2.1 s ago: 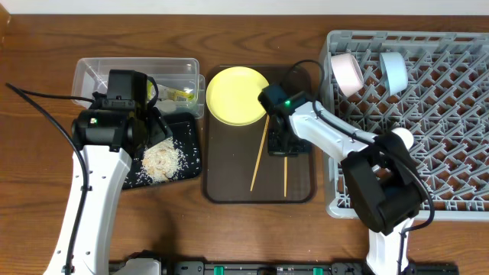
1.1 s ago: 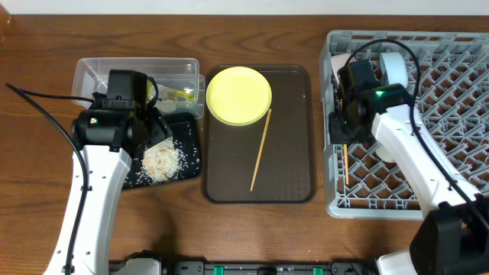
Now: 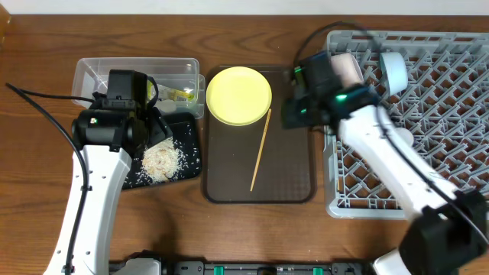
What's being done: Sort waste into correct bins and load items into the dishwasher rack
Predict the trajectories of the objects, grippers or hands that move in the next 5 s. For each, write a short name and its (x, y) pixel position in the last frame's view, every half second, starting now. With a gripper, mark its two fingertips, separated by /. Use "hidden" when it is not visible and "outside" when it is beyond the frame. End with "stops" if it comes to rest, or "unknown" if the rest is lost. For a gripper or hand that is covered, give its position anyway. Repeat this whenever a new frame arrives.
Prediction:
wooden chopstick: (261, 150) (263, 150) (280, 146) (314, 125) (348, 128) hidden hidden hidden hidden hidden hidden
yellow plate: (238, 95) (238, 95) (238, 95) (238, 95) (238, 95) (238, 95) (238, 95) (239, 98) (260, 100) (313, 93) (376, 99)
robot's right gripper: (278, 116)/(297, 113) (256, 152)/(273, 150) (281, 151)/(281, 151) (323, 115)/(323, 115) (348, 127)/(348, 127) (339, 125)/(349, 124) (284, 85)/(299, 83) (258, 103)/(272, 102) (274, 111)/(274, 111) (330, 87)/(330, 87) (433, 92)/(433, 92)

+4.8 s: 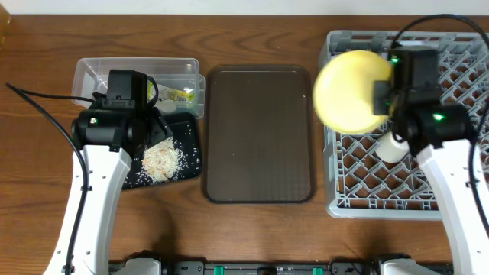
yellow plate: (355, 92) (392, 108) (373, 116) stops
robot's left gripper: (127, 134)/(161, 117) (127, 134)/(161, 117) (127, 134)/(161, 117) (144, 123)/(181, 115) (150, 145)/(187, 141) (137, 157)/(177, 155) stops
robot's right gripper: (398, 87)/(398, 87) (440, 96)/(440, 96) (387, 99)/(402, 97) (380, 111)/(409, 118) (372, 134)/(401, 143) (370, 159)/(410, 167) (368, 173)/(407, 181) (377, 159)/(419, 165) (362, 153)/(403, 150) (357, 157)/(397, 155) (357, 157)/(397, 155)

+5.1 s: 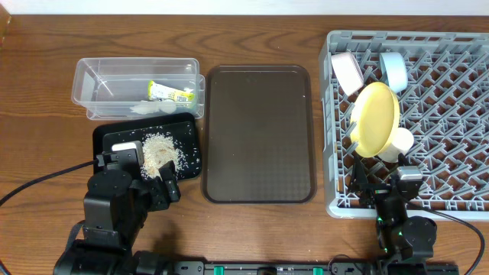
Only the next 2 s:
robot's left gripper: (137, 157)/(177, 156) (137, 157)/(177, 156) (142, 153)/(178, 153) stops

